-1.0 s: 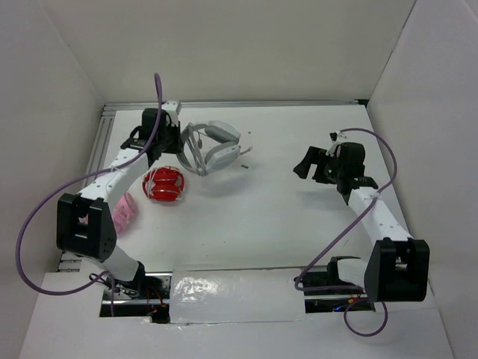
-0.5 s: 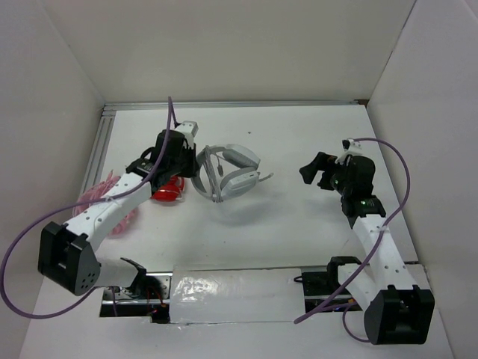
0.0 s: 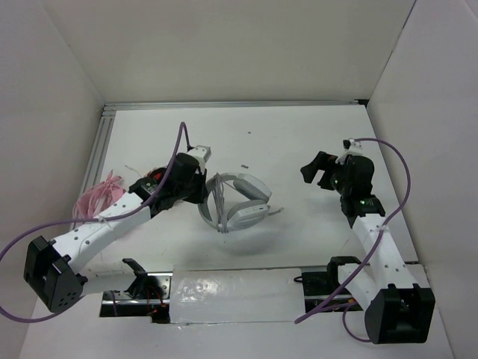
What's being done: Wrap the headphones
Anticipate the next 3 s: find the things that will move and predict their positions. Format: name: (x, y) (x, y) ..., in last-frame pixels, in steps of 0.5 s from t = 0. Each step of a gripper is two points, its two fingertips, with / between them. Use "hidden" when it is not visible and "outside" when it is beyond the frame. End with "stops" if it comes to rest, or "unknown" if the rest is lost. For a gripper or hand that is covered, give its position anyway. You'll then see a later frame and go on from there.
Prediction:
white-grey headphones: (235, 202) (220, 181) (206, 146) (174, 131) (160, 131) stops
left gripper: (207, 195)/(202, 200) (195, 177)/(190, 181) (183, 145)/(178, 149) (153, 135)/(148, 139) (143, 139)/(137, 144) (148, 150)/(129, 162) (169, 150)/(148, 164)

